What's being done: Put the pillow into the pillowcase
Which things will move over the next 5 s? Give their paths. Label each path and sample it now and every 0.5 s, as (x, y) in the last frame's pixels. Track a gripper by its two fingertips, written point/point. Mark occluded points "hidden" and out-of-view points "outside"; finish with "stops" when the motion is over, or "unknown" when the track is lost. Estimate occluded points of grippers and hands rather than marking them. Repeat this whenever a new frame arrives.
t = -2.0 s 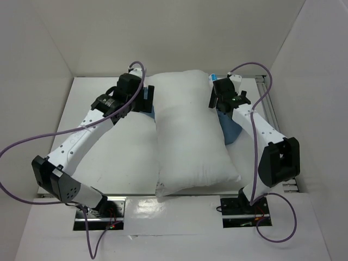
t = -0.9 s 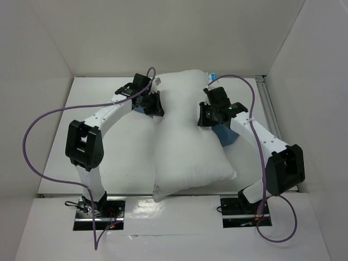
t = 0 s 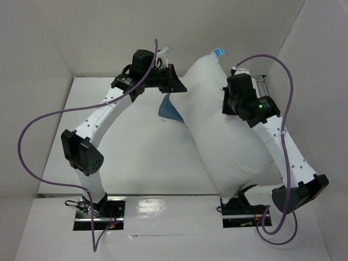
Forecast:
white pillow: (224, 126) (229, 132) (236, 133) (233, 127) (232, 114) (238, 112) (242, 116) (232, 136) (232, 137) (248, 133) (246, 134)
blue pillowcase: (213, 114) (215, 114) (214, 113) (208, 111) (210, 110) (206, 111) (153, 113) (134, 112) (148, 114) stops
robot's left gripper: (185, 90)/(186, 90) (150, 117)/(161, 112) (163, 112)/(174, 107) (171, 110)/(171, 110) (157, 107)/(171, 102) (173, 112)/(173, 112) (120, 85)/(120, 85) (129, 76)/(129, 76) (151, 88)/(151, 88) (148, 87)/(148, 87) (145, 86)/(145, 86)
robot's right gripper: (227, 106)/(227, 106) (212, 100)/(234, 100) (215, 121)/(217, 121) (223, 103)/(223, 103) (232, 96)/(232, 96) (238, 88)/(238, 88) (240, 91)/(240, 91) (210, 107)/(226, 106) (195, 127)/(203, 128) (216, 121)/(222, 121) (187, 130)/(200, 129)

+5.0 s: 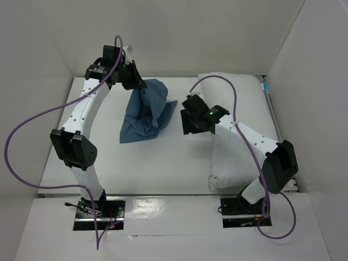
blue pillowcase: (146, 113) (147, 112) (148, 117) (149, 117) (149, 117) (140, 103) (132, 93) (131, 100) (146, 110) (145, 115) (147, 115)
robot's left gripper: (145, 86)/(145, 86) (151, 82)/(151, 82) (143, 112)/(154, 109) (125, 118)/(136, 112) (133, 111)/(137, 109) (130, 88)/(130, 88) (78, 15)/(78, 15) (105, 61)/(105, 61) (157, 83)/(163, 80) (108, 116)/(118, 107) (103, 136)/(112, 126)
robot's right gripper: (187, 130)/(199, 129) (189, 129)/(203, 129) (173, 126)/(187, 125) (155, 114)/(170, 114) (152, 117)/(165, 118) (148, 95)/(148, 95) (142, 35)/(142, 35) (154, 73)/(154, 73) (193, 90)/(196, 93) (161, 110)/(175, 111) (137, 144)/(151, 138)

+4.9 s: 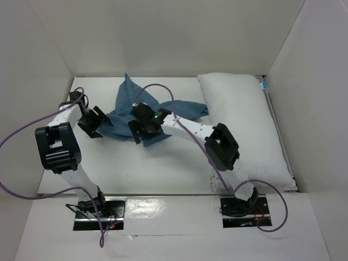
blue pillowcase: (147, 115) (147, 113) (146, 90) (140, 99) (136, 118) stops
robot's left gripper: (102, 136)/(112, 125) (109, 126)/(109, 126) (100, 71)/(100, 71) (84, 87)/(89, 80) (90, 96)/(103, 88) (90, 96)/(103, 92) (168, 136)/(176, 138) (170, 142)/(177, 144) (170, 141)/(174, 143) (171, 143)/(173, 143) (173, 138)/(173, 138)
robot's right gripper: (138, 141)/(153, 135) (152, 139)/(152, 139) (181, 90)/(181, 90) (159, 131)/(159, 131) (162, 147)/(174, 141) (181, 127)/(194, 126) (209, 107)/(223, 111) (222, 108)/(234, 114) stops

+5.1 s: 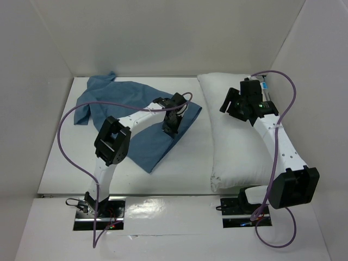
white pillow: (247, 133) (247, 133) (249, 133) (251, 132) (253, 132) (253, 132) (249, 132) (240, 130) (234, 132) (219, 144) (216, 147)
blue pillowcase: (136, 119) (138, 119) (138, 118) (138, 118) (138, 118) (137, 118) (137, 118) (136, 117) (128, 110) (125, 110) (123, 111)
robot's left gripper: (173, 137)/(173, 137) (161, 118)/(161, 118) (161, 116)/(161, 116) (159, 113)/(159, 113) (159, 112)/(159, 112) (154, 110)/(154, 110) (149, 115)/(149, 115) (146, 127)/(146, 127) (129, 113)/(129, 113) (126, 108)/(126, 108) (143, 102)/(143, 102)
robot's right gripper: (221, 109)/(234, 115) (218, 96)/(235, 100) (197, 123)/(214, 122) (203, 151)/(220, 151) (218, 137)/(235, 141) (204, 91)/(222, 94) (210, 101)/(210, 101) (207, 98)/(207, 98) (199, 109)/(199, 109) (177, 149)/(177, 149) (163, 144)/(180, 137)

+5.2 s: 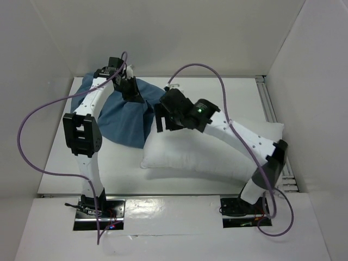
white pillow: (215, 147) (217, 144) (217, 144) (213, 152) (210, 159) (209, 147) (209, 145) (209, 150) (208, 145) (209, 136) (210, 133)
robot's left gripper: (143, 102)/(143, 102) (139, 96)/(139, 96) (131, 99)/(131, 99) (125, 96)/(125, 96) (126, 94)/(126, 94) (132, 115)/(132, 115) (143, 111)/(143, 111) (143, 111)/(143, 111) (139, 118)/(139, 118) (138, 123)/(138, 123) (138, 129)/(138, 129)
robot's right gripper: (159, 127)/(177, 124) (172, 127)/(172, 127) (186, 113)/(186, 113) (173, 140)/(173, 140) (167, 145)/(167, 145) (168, 120)/(168, 120) (170, 115)/(170, 115) (165, 137)/(165, 137) (157, 125)/(157, 125) (168, 107)/(168, 107) (176, 100)/(176, 100)

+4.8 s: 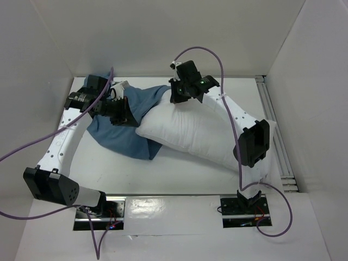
blue pillowcase: (125, 117) (119, 115) (118, 113) (117, 112) (116, 111) (116, 111) (115, 109) (114, 107) (113, 108) (112, 108) (111, 110)
robot's left gripper: (138, 125)/(138, 125) (136, 132)/(136, 132) (138, 155)/(151, 150) (146, 143)/(159, 140) (143, 144)/(157, 141) (145, 147)/(158, 145) (147, 147)/(147, 147) (139, 135)/(139, 135) (135, 136)/(135, 136) (131, 138)/(131, 138) (129, 145)/(130, 145)
robot's right gripper: (172, 101)/(172, 101) (175, 100)/(175, 100) (175, 101)/(175, 101) (174, 101)/(174, 101) (175, 101)/(175, 101) (174, 101)/(174, 101) (174, 101)/(174, 101) (175, 104)/(175, 104) (174, 107)/(174, 107) (176, 106)/(176, 106) (173, 111)/(173, 111)

